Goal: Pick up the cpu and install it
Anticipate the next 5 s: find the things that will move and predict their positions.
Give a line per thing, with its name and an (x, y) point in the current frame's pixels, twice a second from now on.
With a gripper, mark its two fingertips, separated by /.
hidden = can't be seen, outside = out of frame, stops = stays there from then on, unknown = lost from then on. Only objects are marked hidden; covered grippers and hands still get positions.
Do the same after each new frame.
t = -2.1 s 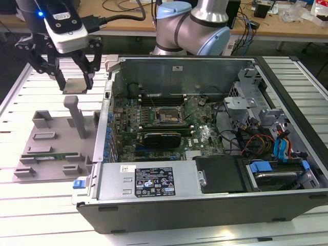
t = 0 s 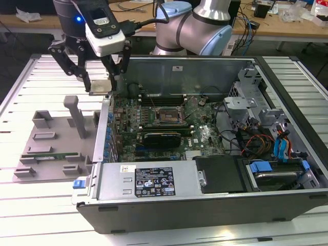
silver CPU chip: (100, 87) (105, 87) (110, 87) (115, 87) (120, 87) (126, 88) (131, 88) (136, 89) (140, 90) (146, 91) (150, 93)
gripper: (113, 91)/(92, 92) (119, 90)/(98, 91) (122, 89)/(101, 90) (127, 90)/(106, 91) (132, 90)/(112, 91) (137, 91)/(117, 92) (142, 91)/(122, 92) (148, 92)/(129, 93) (152, 93)/(132, 94) (156, 94)/(137, 95) (159, 95)/(140, 96)

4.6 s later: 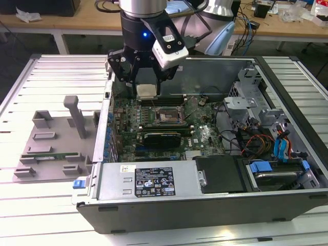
silver CPU chip: (147, 92) (150, 93) (154, 94) (157, 94) (159, 94) (162, 95) (164, 95) (166, 96) (168, 96) (170, 97) (173, 98)
gripper: (157, 94)/(137, 95) (160, 95)/(140, 96) (163, 96)/(144, 97) (166, 97)/(147, 98) (169, 96)/(150, 97) (171, 96)/(152, 96) (172, 96)/(154, 97) (174, 96)/(156, 97) (176, 97)/(158, 98) (179, 98)/(161, 99) (181, 99)/(164, 100)

